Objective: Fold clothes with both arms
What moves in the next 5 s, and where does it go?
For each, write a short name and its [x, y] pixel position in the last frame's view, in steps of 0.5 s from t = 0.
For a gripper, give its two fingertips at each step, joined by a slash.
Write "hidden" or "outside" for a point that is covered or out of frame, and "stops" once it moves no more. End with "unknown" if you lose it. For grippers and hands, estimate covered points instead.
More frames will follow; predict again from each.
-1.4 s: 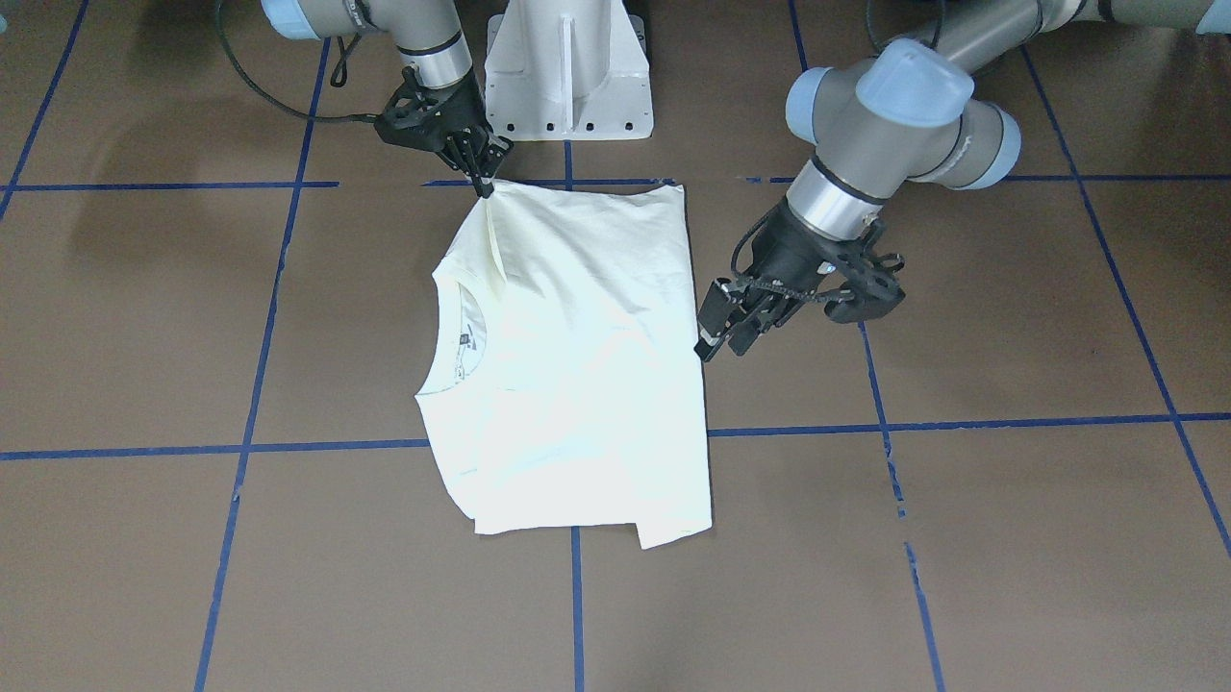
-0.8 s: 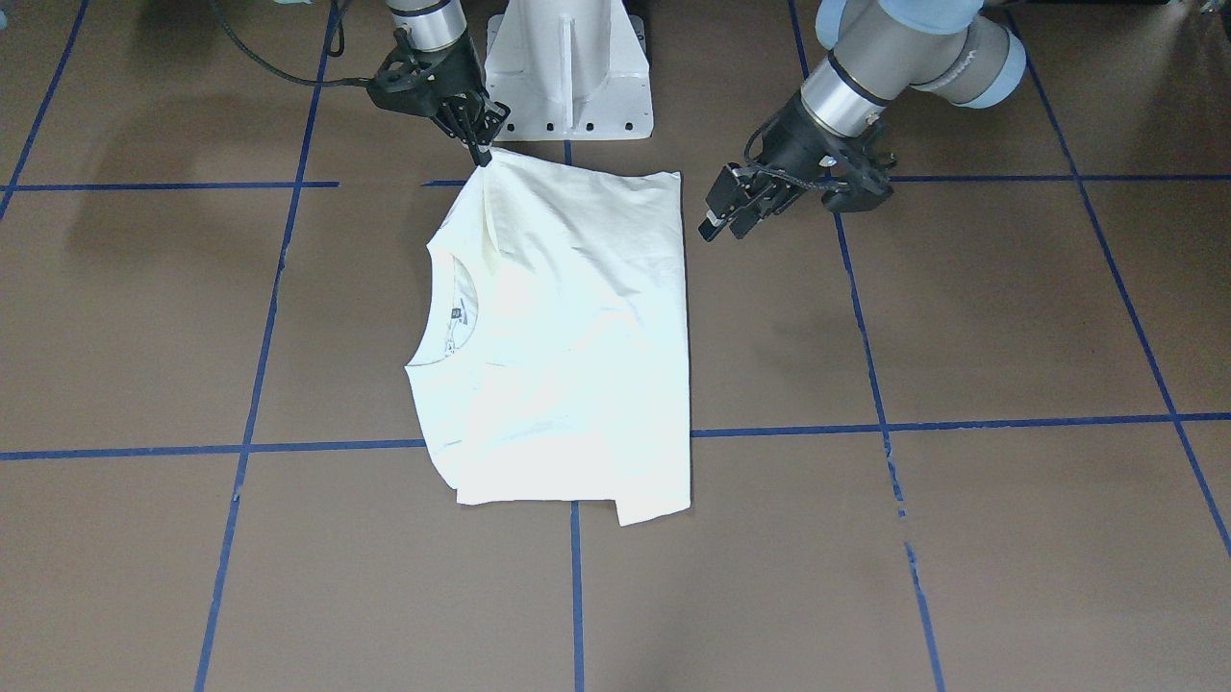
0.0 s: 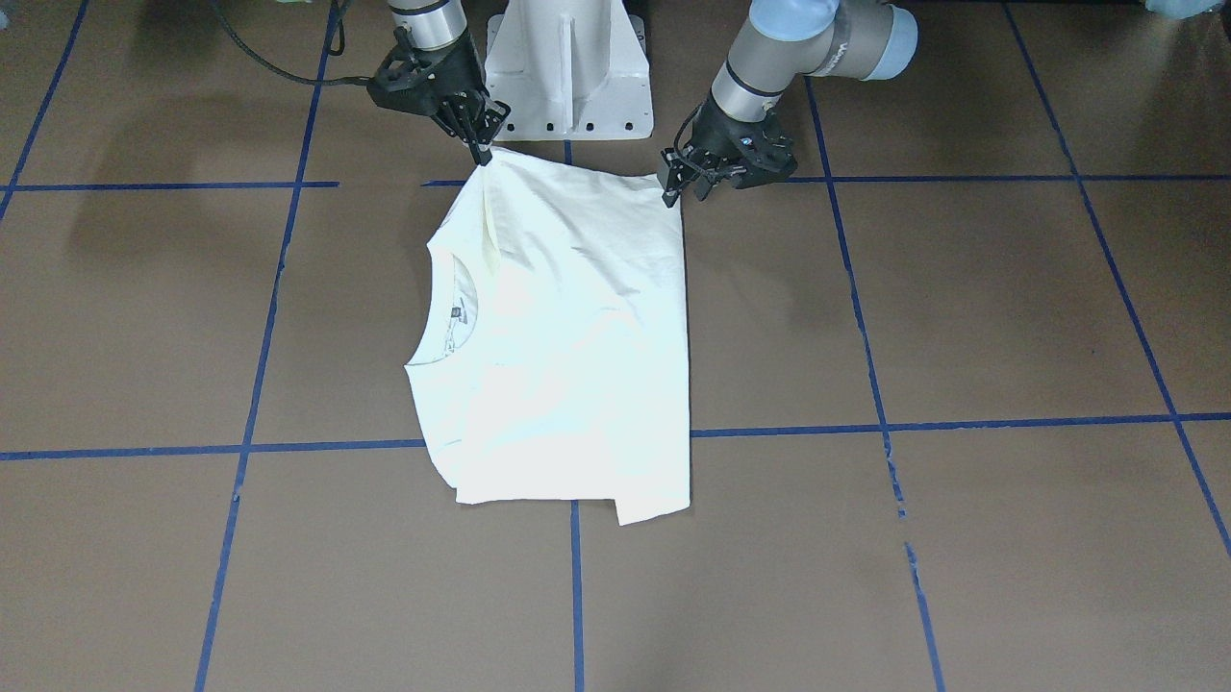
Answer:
white T-shirt: [562, 338] [561, 337] [560, 336] [560, 334] [560, 334] [564, 327] [568, 320] [570, 338] [571, 370] [571, 382] [571, 384]
robot's left gripper: [692, 197]/[664, 202] [688, 189]/[661, 194] [685, 184]/[662, 189] [674, 186]/[672, 186] [669, 167]/[668, 167] [671, 116]/[670, 116] [664, 160]/[663, 160] [700, 304]/[699, 304] [690, 373]/[689, 373] [682, 403]/[681, 403] [710, 412]/[693, 413]
robot's right gripper: [487, 167]/[486, 167] [489, 166]/[488, 166] [491, 164]/[490, 164] [491, 163]/[490, 163] [491, 162]/[491, 162] [495, 139]/[494, 139] [493, 163]/[492, 163] [474, 293]/[473, 293] [466, 390]/[465, 389] [467, 418]/[466, 417] [476, 431]/[475, 430]

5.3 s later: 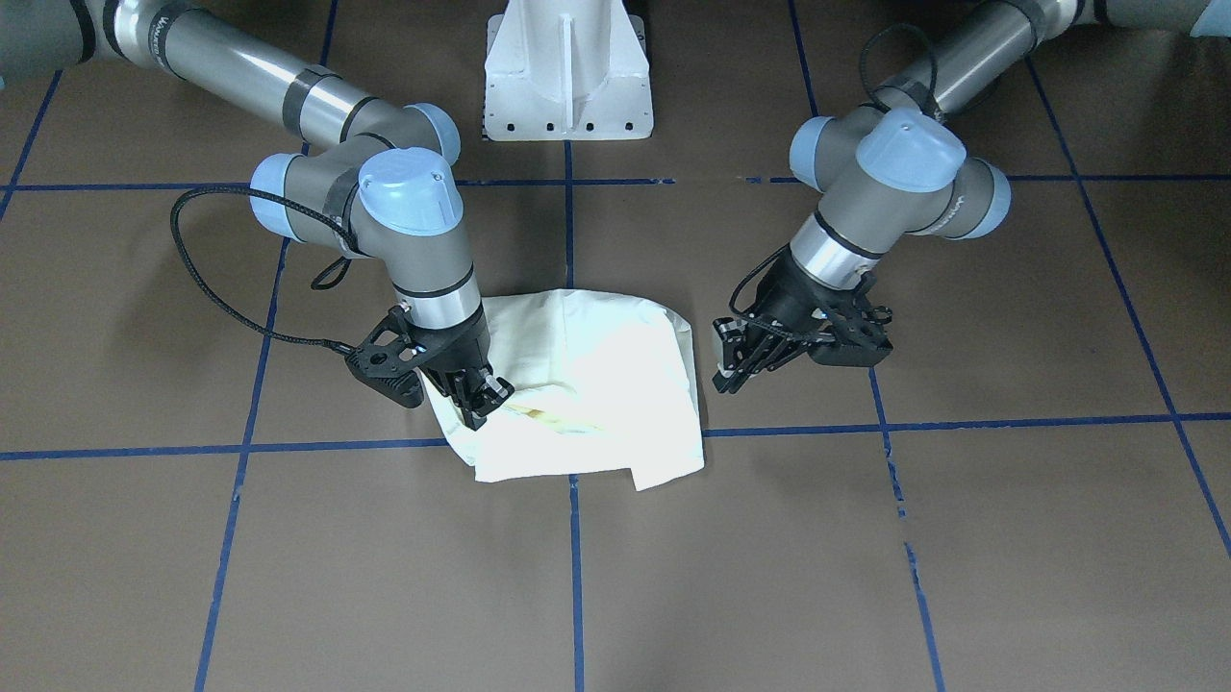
robot's left gripper: [732, 385]/[728, 385] [701, 356]/[701, 356] [678, 343]/[678, 343] [665, 299]/[664, 299] [659, 251]/[659, 251] [629, 319]/[629, 319] [645, 337]/[645, 337] [669, 327]/[669, 327] [697, 330]/[697, 330] [726, 332]/[726, 332] [746, 342]/[746, 342]
robot's right gripper: [478, 430]/[477, 429] [479, 431]/[477, 431] [480, 432]/[479, 431] [480, 432]/[479, 432] [476, 434]/[474, 433] [475, 434]/[474, 433] [475, 434]/[474, 434] [466, 435]/[465, 434] [466, 449]/[438, 436] [529, 387]/[470, 368] [533, 379]/[505, 370]

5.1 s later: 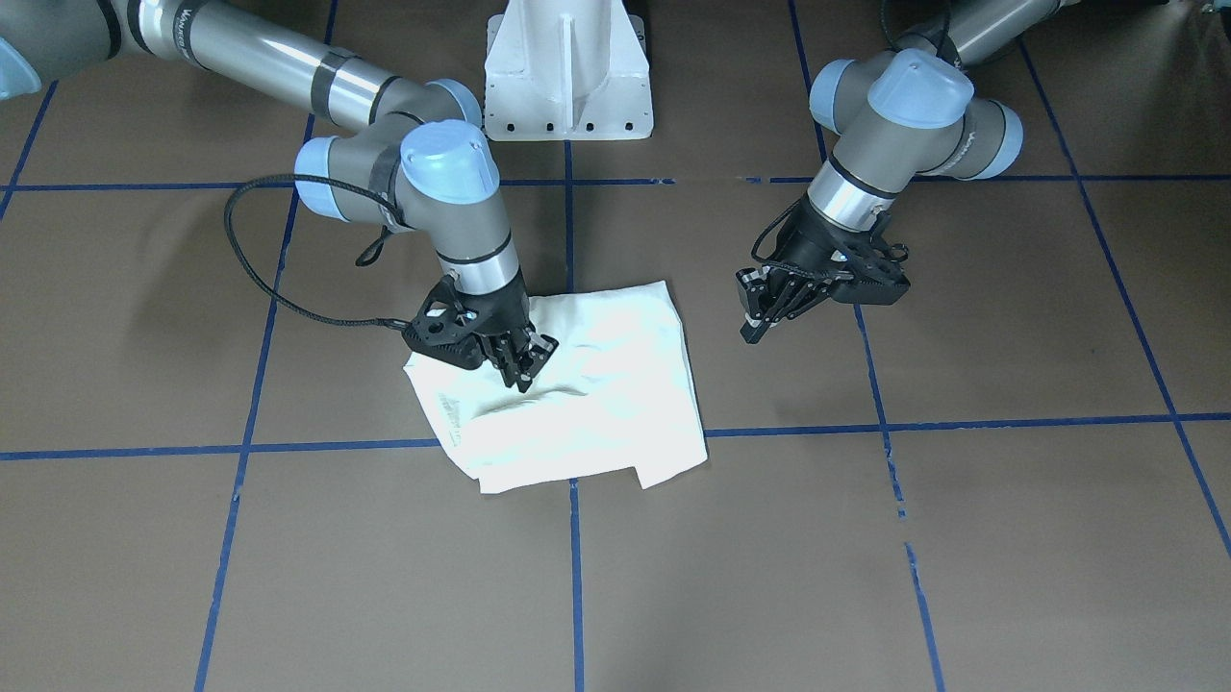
robot's left gripper: [747, 342]/[746, 342] [750, 345]/[750, 345] [738, 351]/[738, 351] [654, 393]/[654, 393] [595, 418]/[595, 418] [581, 413]/[581, 413] [583, 398]/[583, 398] [599, 437]/[599, 437] [700, 536]/[699, 536] [946, 527]/[946, 527] outside
robot's right gripper: [528, 392]/[513, 387] [513, 465]/[513, 465] [437, 535]/[437, 535] [321, 526]/[321, 526] [283, 514]/[283, 514] [287, 513]/[287, 513] [290, 511]/[290, 511] [291, 509]/[291, 509] [283, 506]/[283, 506] [116, 547]/[116, 547] outside

